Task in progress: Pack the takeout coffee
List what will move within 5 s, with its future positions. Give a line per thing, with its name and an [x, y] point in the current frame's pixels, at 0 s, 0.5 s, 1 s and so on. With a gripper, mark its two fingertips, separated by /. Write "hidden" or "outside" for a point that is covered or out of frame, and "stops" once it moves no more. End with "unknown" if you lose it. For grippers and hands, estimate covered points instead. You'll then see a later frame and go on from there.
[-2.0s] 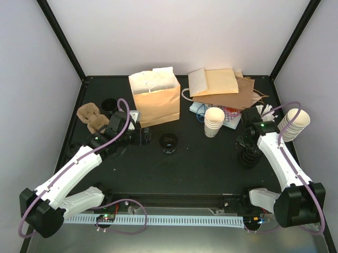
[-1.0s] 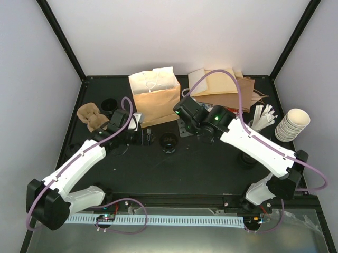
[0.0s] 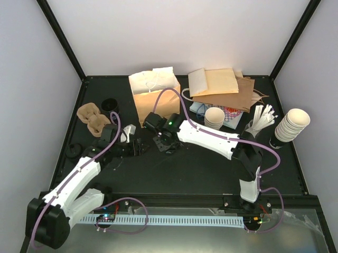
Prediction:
robot's left gripper: [140, 148]/[150, 146] [144, 148]/[152, 146] [146, 144]/[153, 141] [147, 143]/[153, 141] [149, 143]/[154, 140] [150, 147]/[154, 144] [149, 144]/[153, 142] [149, 142]/[154, 140] [152, 138]/[156, 136] stops
robot's right gripper: [165, 144]/[166, 143] [162, 137]/[162, 137] [164, 140]/[164, 139] [163, 141]/[164, 141] [162, 141]/[163, 141] [162, 142]/[162, 141] [161, 140]/[165, 137] [158, 137]/[176, 126] [159, 141]/[177, 132] [161, 142]/[178, 133] [160, 142]/[176, 135]

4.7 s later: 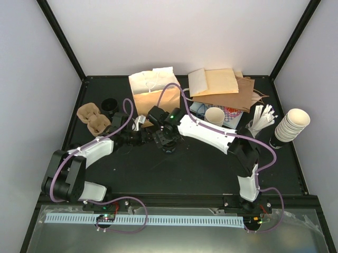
black coffee cup: [168, 143] [168, 143] [169, 144] [171, 149] [173, 151] [174, 152] [176, 152] [177, 153] [175, 155] [173, 157] [172, 158]
black cup lid: [169, 141] [169, 141] [169, 142] [172, 146] [173, 148] [174, 148] [176, 148] [177, 149] [176, 151] [173, 153] [172, 154]
robot's left gripper: [154, 138]/[158, 136] [155, 139]/[158, 137] [154, 138]/[158, 136] [156, 141]/[160, 140] [159, 146]/[162, 144] [163, 146]/[166, 144] [165, 145]/[167, 144] [165, 147]/[168, 146] [159, 142]/[164, 141] [160, 149]/[164, 148] [161, 150]/[165, 149]
robot's right gripper: [161, 142]/[177, 134] [161, 142]/[175, 135] [161, 143]/[175, 136] [165, 150]/[178, 142] [165, 151]/[177, 142] [167, 152]/[180, 143] [169, 151]/[181, 143] [170, 153]/[182, 145] [169, 156]/[180, 147] [165, 160]/[175, 150] [166, 160]/[176, 150]

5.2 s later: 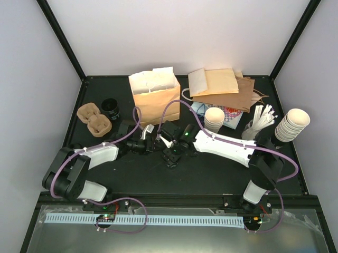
robot's left gripper: [162, 151]/[165, 149] [161, 152]/[164, 151] [158, 153]/[162, 152] [152, 161]/[157, 159] [152, 163]/[157, 161] [152, 161]/[157, 158] [154, 160]/[158, 158] [155, 161]/[159, 159] [155, 159]/[159, 157] stops

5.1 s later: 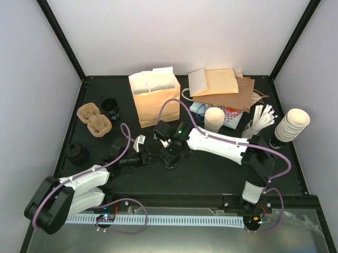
black coffee cup: [171, 160] [172, 159] [172, 159] [172, 159] [172, 159] [172, 159] [171, 159] [171, 159] [176, 156] [180, 156] [177, 160]
black cup lid: [171, 156] [172, 155] [172, 155] [172, 155] [172, 155] [172, 155] [171, 155] [171, 155] [175, 153] [180, 153] [180, 155]
robot's left gripper: [156, 158]/[160, 156] [158, 157]/[161, 156] [156, 156]/[160, 153] [158, 155]/[162, 152] [160, 151]/[164, 148] [160, 152]/[163, 150] [154, 153]/[161, 150] [158, 154]/[165, 151] [157, 153]/[165, 150] [158, 146]/[166, 144] [163, 150]/[171, 148]
robot's right gripper: [164, 161]/[175, 152] [165, 160]/[176, 151] [165, 160]/[176, 151] [165, 160]/[176, 151] [166, 160]/[176, 151] [165, 160]/[176, 151] [164, 159]/[174, 150] [163, 160]/[175, 150] [162, 159]/[177, 145] [167, 156]/[184, 145] [167, 159]/[183, 149]

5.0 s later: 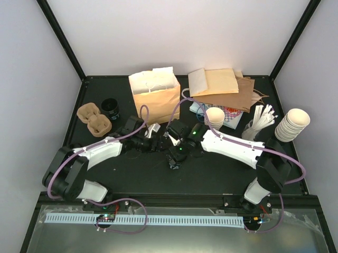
black coffee cup: [176, 159] [189, 171] [199, 181] [197, 184] [201, 183] [206, 179] [213, 177] [222, 175] [221, 176] [218, 177] [215, 179]
black cup lid: [179, 154] [195, 170] [206, 185] [204, 188] [206, 187] hidden hidden [225, 181] [224, 182] [220, 184] [217, 185]
robot's left gripper: [163, 150]/[171, 148] [165, 151]/[173, 150] [163, 153]/[172, 155] [182, 165]/[194, 176] [196, 187]/[204, 195] [200, 181]/[207, 186] [199, 182]/[202, 184] [200, 177]/[203, 180] [201, 173]/[207, 179] [200, 171]/[210, 184] [203, 173]/[211, 191]
robot's right gripper: [167, 159]/[183, 149] [167, 158]/[183, 147] [180, 152]/[198, 144] [200, 150]/[218, 149] [215, 148]/[232, 150] [221, 145]/[238, 149] [222, 144]/[239, 148] [218, 152]/[235, 156] [215, 171]/[231, 174] [210, 172]/[225, 175] [206, 171]/[221, 174]

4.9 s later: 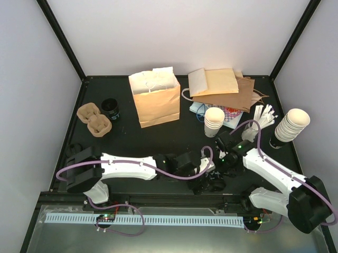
black coffee cup: [215, 179] [215, 178] [214, 177] [213, 175] [214, 176] [214, 176] [216, 174] [207, 163] [181, 153] [171, 150] [172, 151]
black cup lid: [217, 185] [216, 185] [216, 183] [213, 182] [215, 182] [215, 182] [218, 178] [209, 166] [181, 153] [171, 148] [172, 149]
robot's left gripper: [202, 172]/[211, 189] [207, 176]/[213, 190] [206, 177]/[210, 183] [205, 169]/[209, 174] [201, 171]/[210, 187] [204, 175]/[210, 187] [206, 176]/[209, 181] [204, 165]/[207, 168] [170, 154]/[173, 154] [162, 150]/[164, 148] [160, 154]/[165, 148]
robot's right gripper: [207, 171]/[222, 174] [205, 170]/[220, 174] [206, 169]/[220, 172] [208, 153]/[225, 156] [207, 161]/[224, 162] [204, 170]/[219, 172] [205, 167]/[221, 168] [207, 143]/[226, 144] [201, 134]/[219, 134] [179, 144]/[193, 142] [174, 148]/[188, 146]

